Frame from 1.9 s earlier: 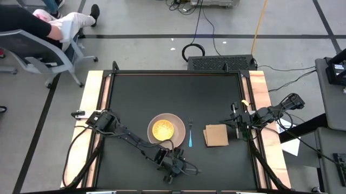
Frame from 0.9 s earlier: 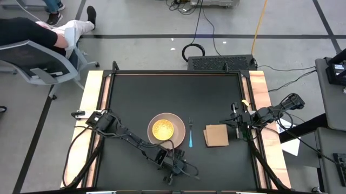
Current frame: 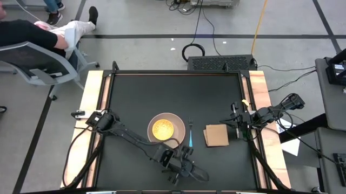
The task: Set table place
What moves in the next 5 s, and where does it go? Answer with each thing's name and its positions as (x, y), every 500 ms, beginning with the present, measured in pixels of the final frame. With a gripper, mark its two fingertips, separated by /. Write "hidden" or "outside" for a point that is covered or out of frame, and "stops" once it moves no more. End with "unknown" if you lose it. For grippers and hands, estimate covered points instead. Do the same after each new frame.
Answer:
metal spoon with dark handle: (195, 174) (199, 163) (192, 149) (183, 136) (179, 129) (178, 127) (177, 128) (177, 130) stops
left gripper: (188, 170)/(187, 172) (192, 159)/(191, 161) (185, 145)/(184, 147) (177, 134)/(177, 136) (175, 128)/(175, 130) (175, 126)/(175, 128) (174, 127)/(174, 129) (175, 129)/(175, 131) stops

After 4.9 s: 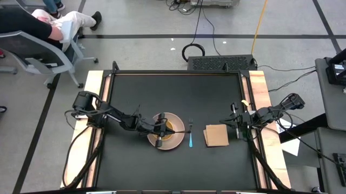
metal spoon with dark handle: (176, 132) (174, 133) (170, 132) stops
left gripper: (175, 131)/(175, 133) (174, 131)/(174, 134) (175, 131)/(174, 134) (163, 120)/(163, 123) (149, 109)/(149, 111) (140, 103)/(140, 105) (137, 108)/(137, 109) (135, 112)/(135, 113) (135, 113)/(135, 114) stops

